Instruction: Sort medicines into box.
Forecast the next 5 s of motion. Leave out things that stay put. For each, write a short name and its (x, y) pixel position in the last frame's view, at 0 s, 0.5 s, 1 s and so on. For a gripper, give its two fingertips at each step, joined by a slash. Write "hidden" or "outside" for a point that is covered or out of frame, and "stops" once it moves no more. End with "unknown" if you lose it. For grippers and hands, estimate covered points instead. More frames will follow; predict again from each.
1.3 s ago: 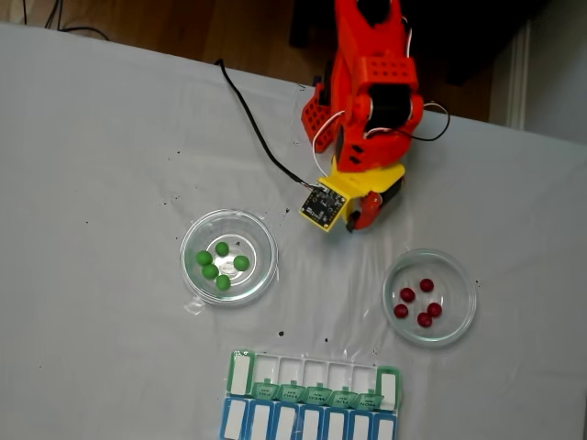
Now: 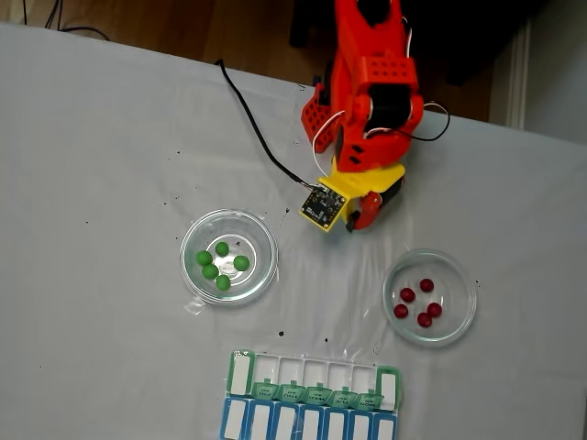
robot gripper: (347, 223)/(351, 230) (347, 223)/(351, 230) (347, 223)/(351, 230) (347, 223)/(351, 230) (366, 236)/(370, 243) (385, 249)/(388, 257) (406, 264)/(409, 272) (430, 285)/(434, 294) (440, 296)/(446, 310) stops

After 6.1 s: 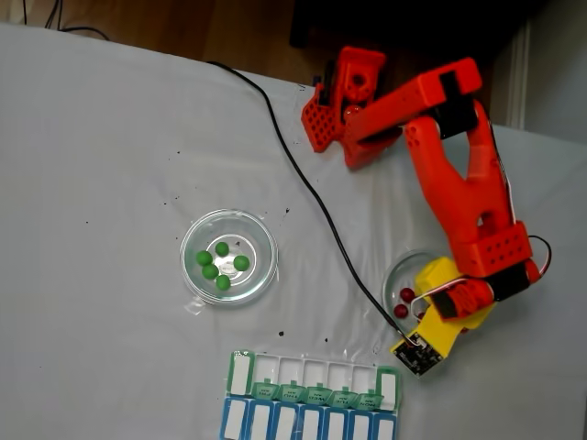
robot gripper: (430, 295)/(438, 314) (426, 294)/(435, 314) (425, 295)/(433, 313) (426, 295)/(433, 311) (427, 295)/(433, 309) (428, 294)/(434, 307) (412, 318)/(417, 331) (378, 357)/(381, 370) (374, 366)/(377, 379) (365, 368)/(368, 381) (364, 368)/(366, 381)

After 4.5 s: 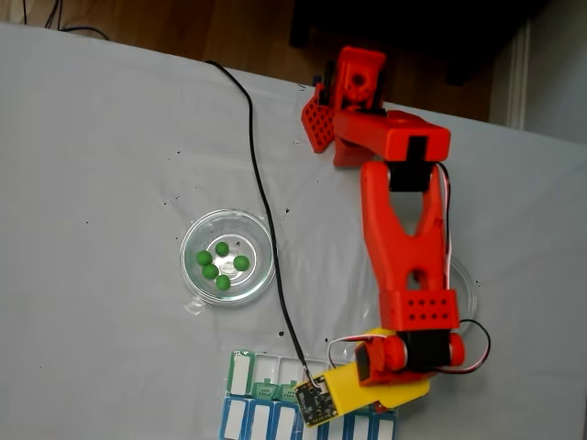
robot gripper: (365, 368)/(368, 381) (364, 368)/(367, 381) (363, 368)/(365, 381) (362, 368)/(364, 380) (360, 366)/(363, 383) (364, 355)/(367, 373) (378, 335)/(382, 354) (398, 309)/(405, 328) (419, 283)/(428, 302) (424, 271)/(433, 289) (421, 269)/(429, 287)

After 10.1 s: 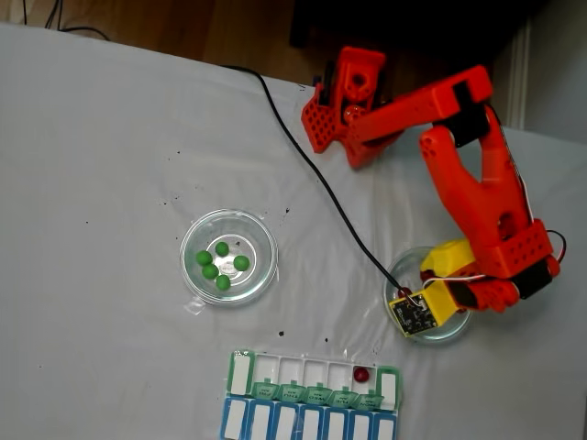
red pill: (405, 293) (408, 289) (413, 277) (414, 274) (414, 275) (414, 275) (414, 275) hidden hidden hidden hidden
robot gripper: (424, 269)/(431, 285) (422, 267)/(429, 282) (424, 268)/(430, 282) (425, 269)/(430, 282) (426, 271)/(431, 284) (429, 277)/(434, 291) (421, 298)/(425, 311) (392, 319)/(394, 332) (364, 337)/(364, 350) (344, 353)/(344, 366) (340, 364)/(340, 377)

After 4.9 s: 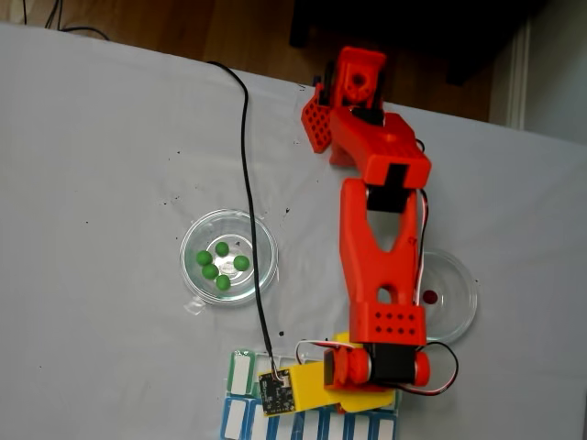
robot gripper: (340, 363)/(340, 376) (341, 367)/(341, 379) (341, 368)/(342, 382) (340, 365)/(341, 381) (340, 361)/(341, 379) (353, 357)/(356, 376) (396, 313)/(403, 332) (417, 285)/(426, 303) (424, 284)/(432, 302) stops

